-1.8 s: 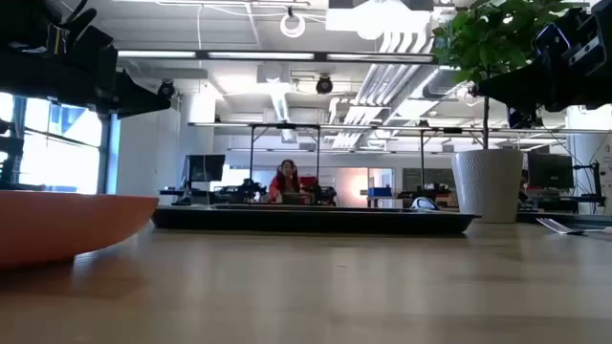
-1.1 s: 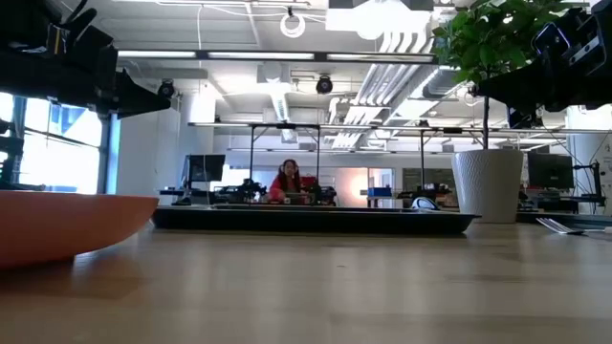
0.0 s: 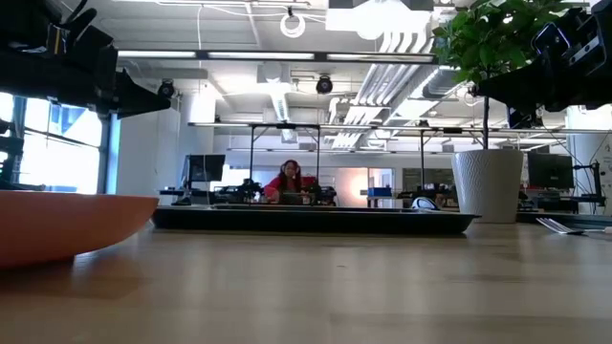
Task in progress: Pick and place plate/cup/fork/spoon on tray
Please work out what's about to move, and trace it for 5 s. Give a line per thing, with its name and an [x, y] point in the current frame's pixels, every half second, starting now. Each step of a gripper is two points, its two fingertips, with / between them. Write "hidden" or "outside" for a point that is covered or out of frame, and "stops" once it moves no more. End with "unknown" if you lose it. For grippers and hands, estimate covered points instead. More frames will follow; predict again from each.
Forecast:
orange plate: [53, 227] [53, 227] [53, 227] [53, 227] [53, 227] [53, 227] [53, 227] [53, 227] [53, 227] [53, 227] [76, 234]
robot's left gripper: [169, 106]/[169, 106] [169, 106]/[169, 106] [169, 105]/[169, 105] [169, 72]/[169, 72] [171, 59]/[171, 58] [164, 22]/[163, 22] [175, 42]/[175, 42] [183, 78]/[180, 73] [184, 102]/[186, 96] [182, 108]/[185, 103] [182, 109]/[184, 104]
robot's right gripper: [478, 90]/[478, 90] [478, 90]/[478, 90] [478, 90]/[478, 90] [475, 62]/[475, 62] [458, 100]/[458, 101] [402, 95]/[402, 95] [318, 67]/[323, 80] [220, 91]/[238, 107] [126, 136]/[153, 149] [108, 195]/[139, 202] [147, 230]/[156, 231]

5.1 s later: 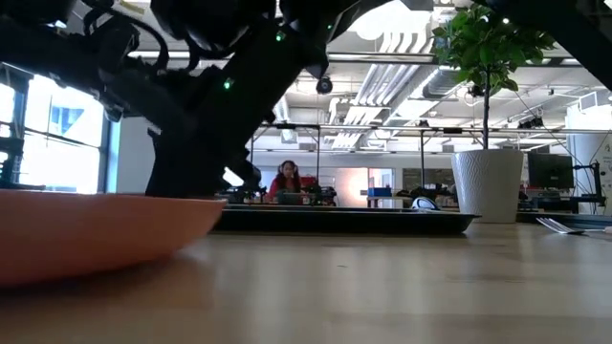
orange plate: [81, 235] [164, 183] [243, 118] [297, 179] [317, 200] [318, 204] stops
robot's left gripper: [181, 112]/[183, 107] [180, 114]/[182, 109] [178, 111]/[178, 105] [176, 115]/[176, 109] [176, 123]/[179, 120] [177, 139]/[179, 137] [183, 144]/[181, 141] [200, 139]/[199, 134] [207, 127]/[205, 124] stops
robot's right gripper: [147, 222]/[149, 223] [236, 114]/[236, 114] [280, 89]/[280, 89] [337, 154]/[337, 154] [370, 200]/[370, 200] [372, 206]/[378, 206] [364, 182]/[379, 180] [408, 143]/[418, 146] [435, 77]/[435, 82] [377, 56]/[377, 56] [486, 158]/[486, 158]

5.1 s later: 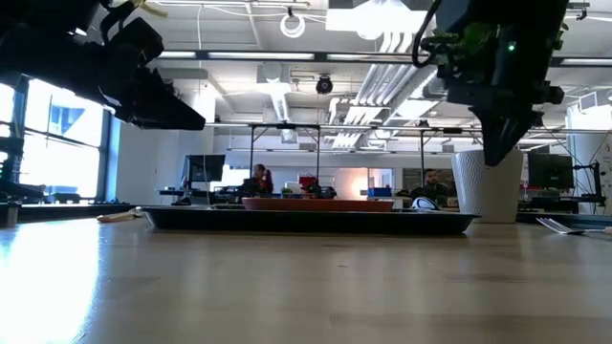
orange plate: [318, 206] [318, 206] [318, 206] [318, 206] [318, 206] [318, 206] [318, 206] [318, 206] [332, 207] stops
black tray: [311, 221] [311, 221] [311, 221] [311, 221] [311, 221] [311, 221] [311, 221] [311, 221] [330, 223] stops
fork with pink handle: [585, 228] [585, 228] [586, 228] [588, 228] [602, 228] [602, 228] [602, 228] [602, 228] [604, 228] [605, 229] [585, 229]
robot's right gripper: [490, 167]/[491, 166] [529, 181]/[540, 175] [558, 172]/[567, 165] [608, 238]/outside [610, 225]/outside [581, 222]/[592, 217] [549, 196]/[557, 192] outside outside outside [562, 214]/[564, 213]

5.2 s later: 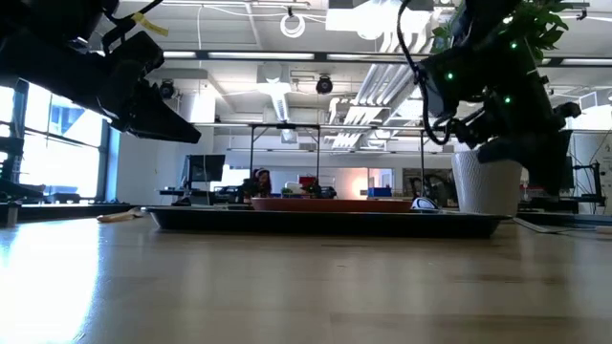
orange plate: [332, 207] [332, 207] [320, 207] [303, 206] [303, 206] [298, 206] [285, 206] [278, 206] [281, 206] [287, 206] [288, 206]
black tray: [327, 223] [327, 223] [307, 222] [277, 221] [277, 221] [277, 221] [277, 221] [277, 221] [281, 220] [288, 220] [290, 220]
robot's left gripper: [198, 140]/[199, 138] [197, 142]/[198, 140] [199, 140]/[200, 138] [195, 148]/[195, 147] [154, 176]/[140, 169] [169, 205]/[164, 202] [187, 201]/[181, 196] [182, 188]/[176, 181] [179, 191]/[172, 184] [180, 196]/[176, 192] [168, 211]/[168, 211]
robot's right gripper: [557, 193]/[559, 191] [492, 207]/[501, 203] [454, 220]/[462, 217] [440, 193]/[447, 190] [431, 177]/[438, 182] [398, 188]/[408, 188] [361, 205]/[370, 206] [382, 198]/[385, 201] [388, 230]/[392, 229] [424, 212]/[427, 210] [545, 192]/[548, 186]

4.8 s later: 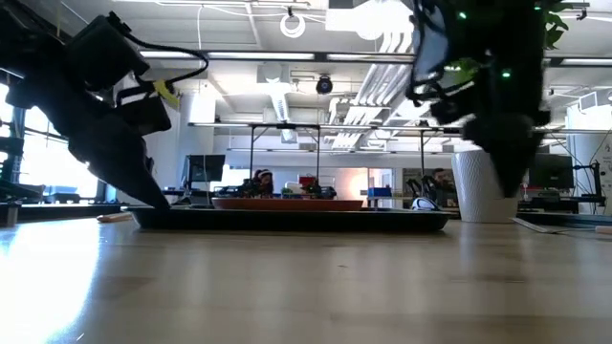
fork with pink handle: [578, 228] [578, 228] [572, 226] [544, 212] [428, 160] [371, 193] [370, 203] [370, 206] stops
robot's left gripper: [167, 210]/[165, 209] [168, 210]/[169, 211] [175, 203]/[177, 205] [176, 203]/[177, 204] [179, 200]/[181, 201] [178, 201]/[180, 202] [176, 200]/[180, 201] [175, 200]/[179, 201] [163, 174]/[169, 178] [153, 144]/[163, 146] [134, 169]/[147, 170]
robot's right gripper: [506, 198]/[510, 193] [585, 218]/[587, 208] [593, 240]/[595, 232] [555, 232]/[556, 232] [403, 143]/[405, 144] [364, 191]/[365, 191] [370, 205]/[371, 205] [362, 204]/[376, 205] [348, 170]/[362, 171] [292, 147]/[305, 154] [282, 140]/[296, 148]

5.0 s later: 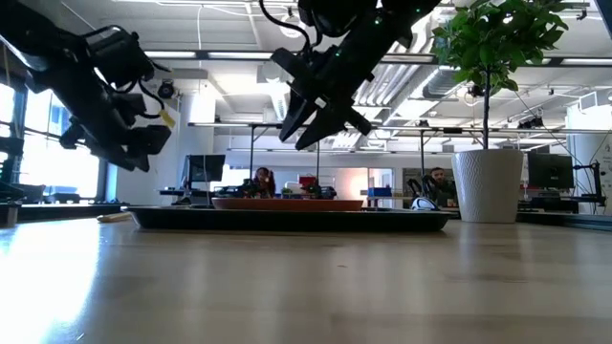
spoon with wooden handle: [122, 216] [121, 216] [116, 216] [105, 215] [139, 173] [176, 120] [197, 107] [216, 114] [268, 138] [318, 160] [360, 179]
robot's left gripper: [134, 169]/[147, 170] [127, 208]/[134, 209] [128, 219]/[133, 220] [130, 217]/[130, 217] [162, 171]/[164, 171] [205, 102]/[205, 101] [224, 91]/[225, 91] [245, 98]/[246, 99] [269, 108]/[270, 109] [275, 105]/[276, 106] [256, 93]/[257, 94]
robot's right gripper: [282, 140]/[296, 148] [284, 142]/[297, 150] [285, 143]/[298, 151] [286, 143]/[299, 150] [278, 123]/[290, 131] [256, 73]/[267, 85] [244, 60]/[261, 82] [248, 70]/[265, 90] [276, 109]/[277, 110] [273, 106]/[274, 106] [373, 140]/[373, 140]

